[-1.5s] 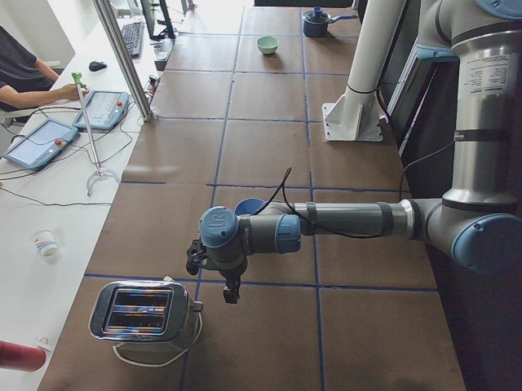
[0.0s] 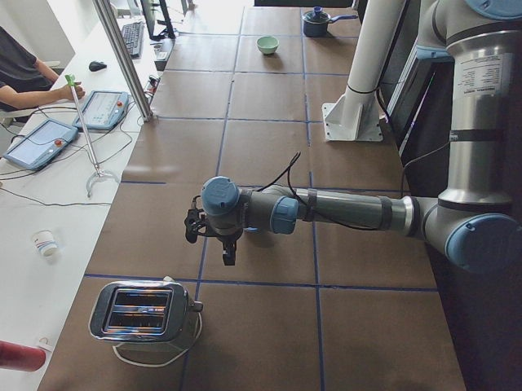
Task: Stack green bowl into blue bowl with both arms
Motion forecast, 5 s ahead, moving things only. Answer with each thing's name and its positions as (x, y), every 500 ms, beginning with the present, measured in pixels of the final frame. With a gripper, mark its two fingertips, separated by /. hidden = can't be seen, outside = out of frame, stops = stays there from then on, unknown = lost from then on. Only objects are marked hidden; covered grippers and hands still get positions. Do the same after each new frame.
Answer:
blue bowl: (251, 213) (251, 213) (251, 213) (251, 213) (251, 211) (248, 174) (245, 137) (244, 110) (250, 112) (255, 114) (255, 114)
robot's left gripper: (232, 261)/(234, 233) (242, 242)/(240, 217) (250, 239)/(248, 217) (253, 241)/(252, 221) (253, 230)/(253, 227) (247, 195)/(246, 194) (244, 141)/(243, 140) (252, 120)/(251, 120) (258, 121)/(258, 120) (257, 127)/(252, 116) (245, 120)/(238, 104)

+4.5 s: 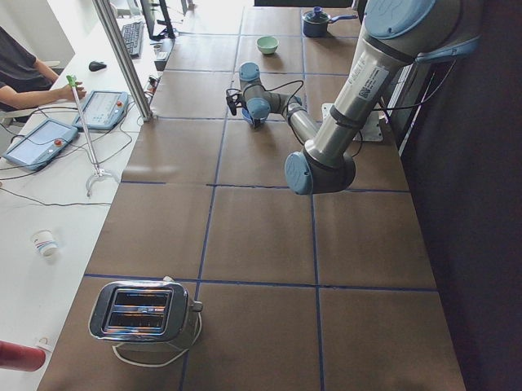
green bowl: (268, 45) (268, 45) (268, 45) (267, 45) (267, 44) (266, 44) (264, 44) (245, 48) (237, 60) (246, 82) (252, 93)
robot's left gripper: (257, 127)/(252, 116) (245, 120)/(238, 104) (244, 124)/(238, 107) (243, 128)/(238, 111) (243, 129)/(238, 112) (243, 131)/(238, 114) (243, 133)/(237, 116) (242, 140)/(237, 123) (238, 161)/(237, 144) (232, 182)/(232, 164) (220, 202)/(224, 184)
robot's right gripper: (258, 0)/outside (259, 9)/(260, 4) (264, 23)/(265, 18) (266, 35)/(267, 31) (267, 42)/(267, 37) (267, 44)/(268, 41) (265, 42)/(265, 42) (243, 43)/(244, 43) (235, 62)/(235, 62) (244, 82)/(244, 82) (255, 94)/(255, 94)

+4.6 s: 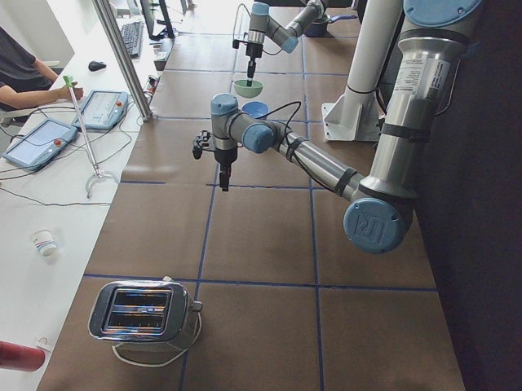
green bowl: (248, 88) (253, 95) (255, 102) (255, 109) stops
robot's left gripper: (228, 189)/(230, 171) (219, 204)/(223, 186) (218, 207)/(223, 188) (218, 209)/(222, 190) (216, 228)/(224, 207) (219, 264)/(227, 238) (224, 290)/(230, 260) (232, 291)/(237, 261) stops
robot's right gripper: (248, 86)/(248, 86) (256, 95)/(256, 95) (255, 96)/(256, 95) (246, 85)/(249, 81) (242, 69)/(243, 62) (244, 46)/(242, 38) (253, 26)/(250, 19) (255, 16)/(254, 10) (261, 8)/(260, 2) stops

